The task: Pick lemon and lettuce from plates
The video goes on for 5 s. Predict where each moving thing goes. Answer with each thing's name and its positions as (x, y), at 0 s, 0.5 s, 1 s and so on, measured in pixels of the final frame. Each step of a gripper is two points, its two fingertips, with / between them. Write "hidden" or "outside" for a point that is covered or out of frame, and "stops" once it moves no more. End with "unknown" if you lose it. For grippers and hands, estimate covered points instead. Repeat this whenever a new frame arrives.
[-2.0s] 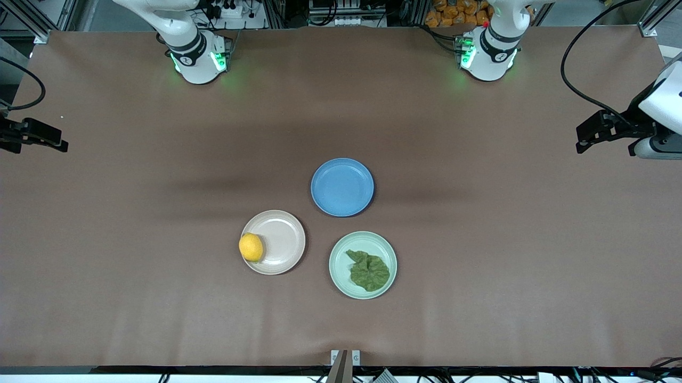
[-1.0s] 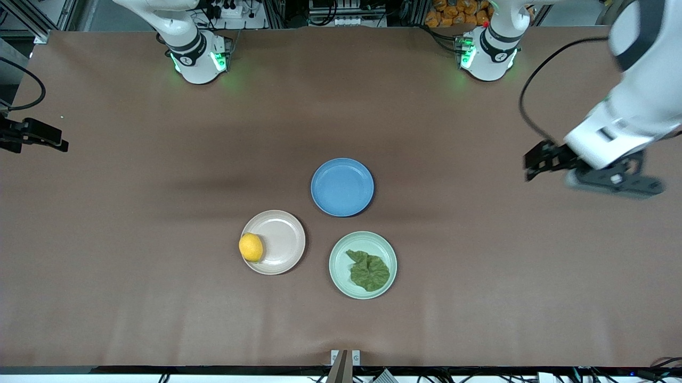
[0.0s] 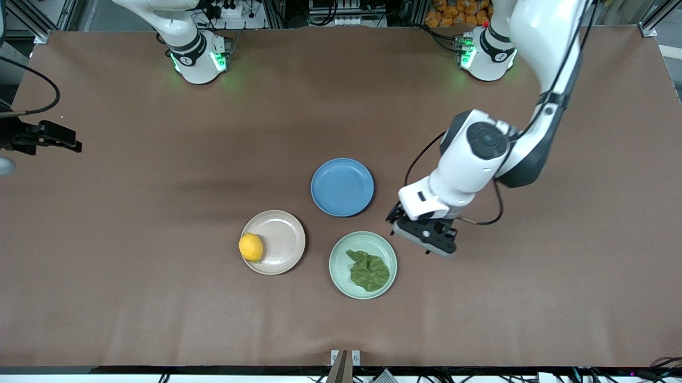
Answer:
green lettuce leaf: (368, 270) (368, 270) (368, 270) (368, 270) (368, 271) (367, 272) (364, 272) (367, 270) (381, 265) (440, 259) (487, 254)
left gripper: (81, 150)/(82, 144) (113, 167)/(114, 161) (143, 194)/(144, 187) (181, 219)/(182, 212) (219, 233)/(220, 226) (249, 246)/(250, 239) (262, 251)/(264, 243) (268, 252)/(269, 245) stops
right gripper: (392, 234)/(387, 221) (387, 259)/(364, 241) (380, 269)/(351, 249) (377, 272)/(350, 252) (374, 273)/(350, 253) (369, 271)/(352, 257) (363, 269)/(357, 264) (366, 268)/(362, 264) (383, 263)/(378, 260) (433, 259)/(429, 254) (480, 244)/(477, 237)

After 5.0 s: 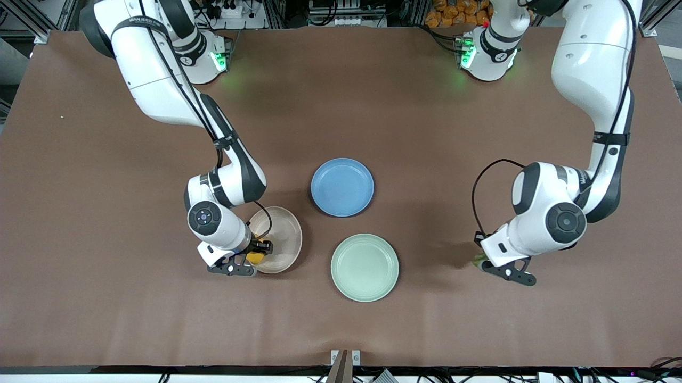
yellow lemon: (255, 249) (253, 248) (248, 246) (227, 245) (192, 246) (163, 240) (138, 229) (138, 224) (148, 220) (156, 217) (161, 212)
left gripper: (271, 252)/(272, 244) (269, 251)/(270, 243) (264, 249)/(265, 243) (244, 250)/(246, 243) (210, 251)/(211, 244) (181, 245)/(182, 237) (155, 232)/(155, 224) (154, 227)/(154, 218) (162, 221)/(162, 212) (170, 219)/(170, 211) (172, 219)/(171, 211)
right gripper: (480, 244)/(476, 237) (485, 244)/(483, 237) (491, 243)/(490, 235) (510, 232)/(510, 223) (538, 211)/(537, 201) (557, 190)/(555, 182) (568, 171)/(567, 163) (573, 159)/(572, 151) stops

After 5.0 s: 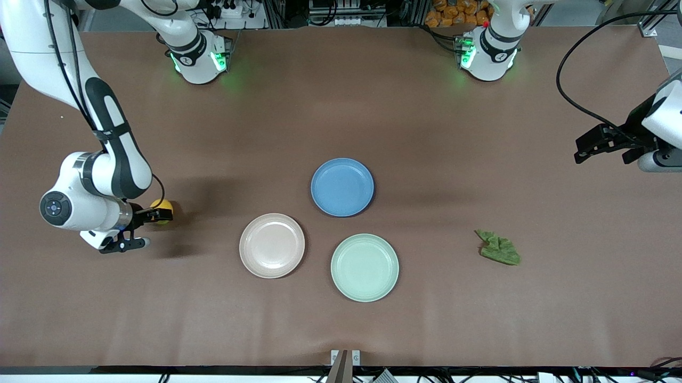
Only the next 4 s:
left gripper: (173, 219)/(172, 211) (170, 221)/(169, 213) (160, 221)/(159, 214) (132, 204)/(131, 198) (107, 184)/(107, 177) (98, 171)/(99, 164) (68, 156)/(71, 149) stops

